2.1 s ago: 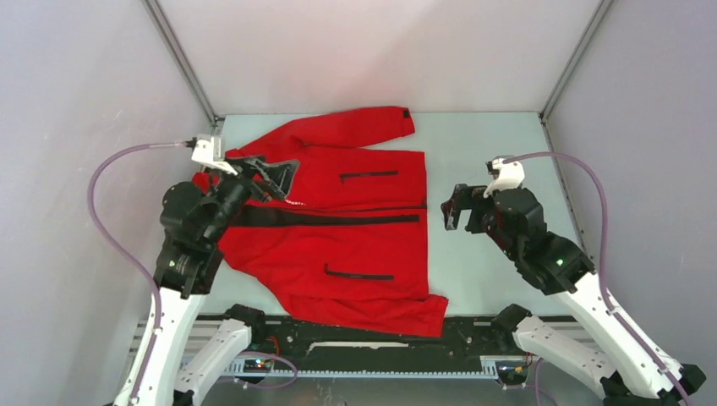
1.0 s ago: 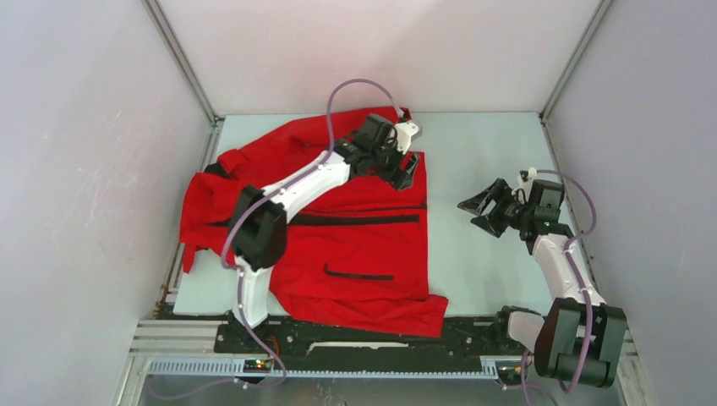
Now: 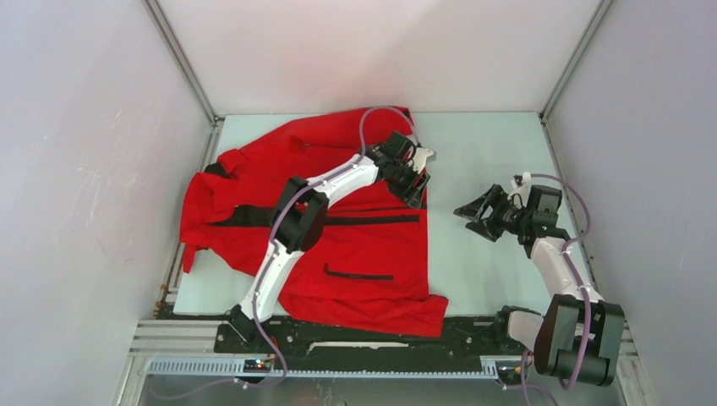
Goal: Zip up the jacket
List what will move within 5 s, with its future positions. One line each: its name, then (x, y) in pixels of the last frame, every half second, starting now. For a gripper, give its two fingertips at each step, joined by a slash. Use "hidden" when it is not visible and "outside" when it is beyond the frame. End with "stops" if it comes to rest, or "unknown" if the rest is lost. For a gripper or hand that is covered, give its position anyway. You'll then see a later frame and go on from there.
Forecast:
robot's left gripper: (409, 200)/(419, 208) (416, 214)/(419, 216) (418, 212)/(418, 212) (420, 210)/(420, 210) (418, 208)/(421, 211) (399, 214)/(411, 222) (404, 212)/(404, 212) (409, 211)/(409, 211) (402, 210)/(417, 225) (403, 216)/(412, 228) (408, 218)/(408, 218)
robot's right gripper: (455, 212)/(465, 225) (454, 214)/(460, 225) (437, 214)/(441, 226) (428, 206)/(431, 220) (422, 212)/(422, 212) (423, 209)/(423, 209) (422, 211)/(422, 211) (428, 218)/(436, 224) (435, 223)/(442, 229) (438, 225)/(443, 231) (425, 223)/(430, 231)

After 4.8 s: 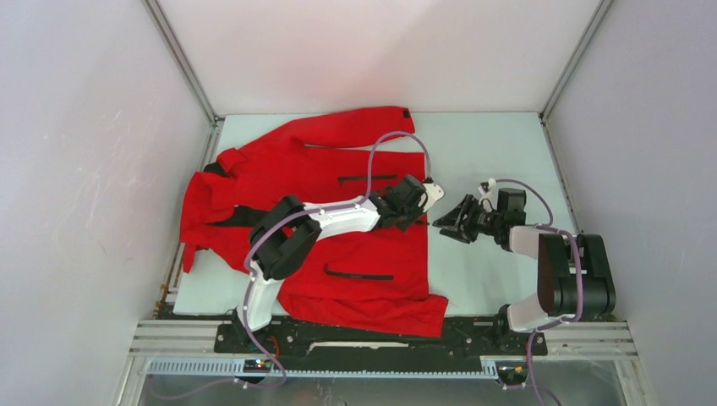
robot's right gripper: (434, 224)/(439, 231) (419, 227)/(421, 234) (429, 211)/(429, 219) (423, 209)/(423, 216) (423, 208)/(423, 214) (425, 204)/(425, 212) (428, 208)/(428, 219) (425, 217)/(425, 226) (422, 218)/(423, 225) stops

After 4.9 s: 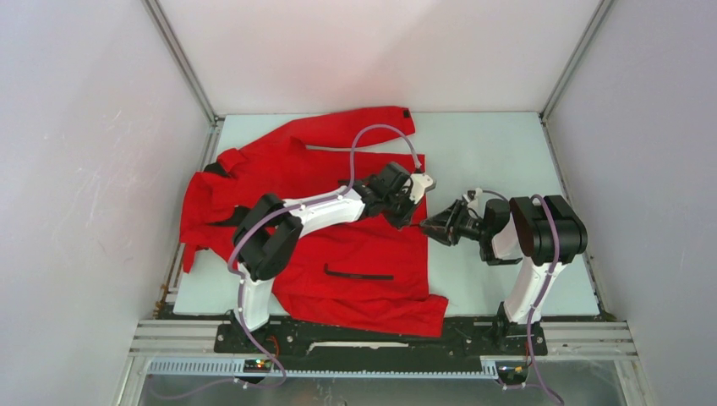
robot's left gripper: (410, 224)/(410, 224) (411, 223)/(411, 223) (411, 223)/(411, 223) (412, 222)/(412, 222) (412, 222)/(412, 222) (411, 222)/(411, 222) (412, 223)/(412, 223) (412, 224)/(412, 224) (411, 224)/(411, 224) (390, 191)/(410, 204) (393, 214)/(407, 221)
robot's right gripper: (420, 223)/(422, 230) (420, 219)/(421, 224) (420, 216)/(421, 220) (421, 216)/(421, 221) (422, 213)/(422, 219) (423, 212)/(423, 217) (423, 215)/(423, 219) (421, 217)/(421, 219) (421, 218)/(421, 218) (422, 205)/(422, 205) (424, 186)/(424, 186)

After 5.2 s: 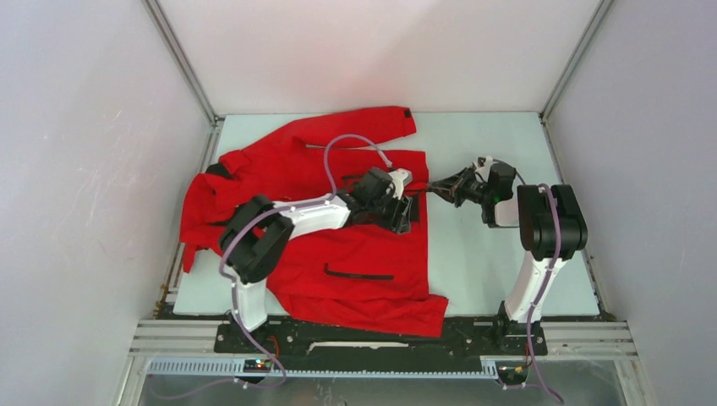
robot's left gripper: (396, 223)/(409, 229) (404, 211)/(416, 216) (411, 223)/(416, 225) (406, 224)/(413, 227) (402, 231)/(408, 234) (404, 241)/(409, 243) (393, 257)/(399, 260) (373, 281)/(388, 293) (375, 253)/(384, 278) (358, 255)/(358, 274) (373, 264)/(372, 276)

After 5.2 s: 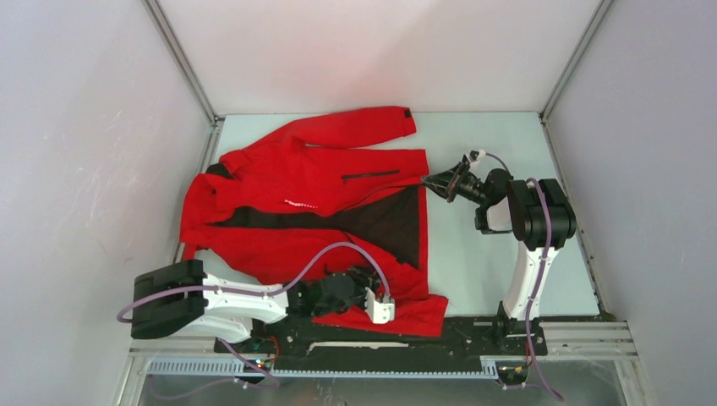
robot's left gripper: (377, 269)/(377, 277) (374, 253)/(377, 267) (398, 206)/(409, 222) (398, 215)/(411, 223) (401, 217)/(412, 222) (405, 225)/(411, 228) (404, 226)/(408, 228) (403, 225)/(406, 228) (399, 225)/(399, 225) stops

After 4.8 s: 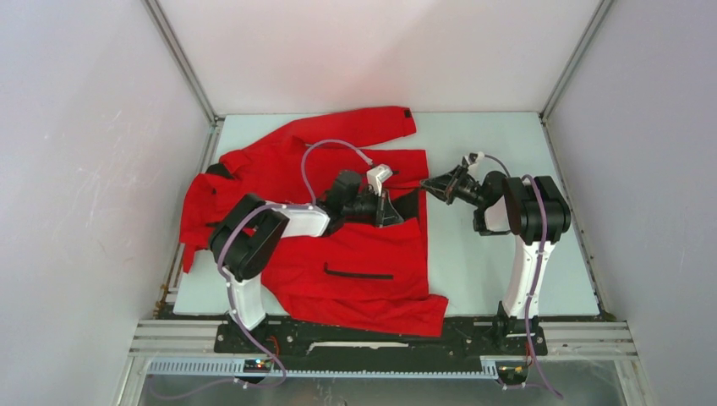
robot's left gripper: (403, 220)/(403, 220) (400, 214)/(400, 214) (396, 205)/(396, 205) stops

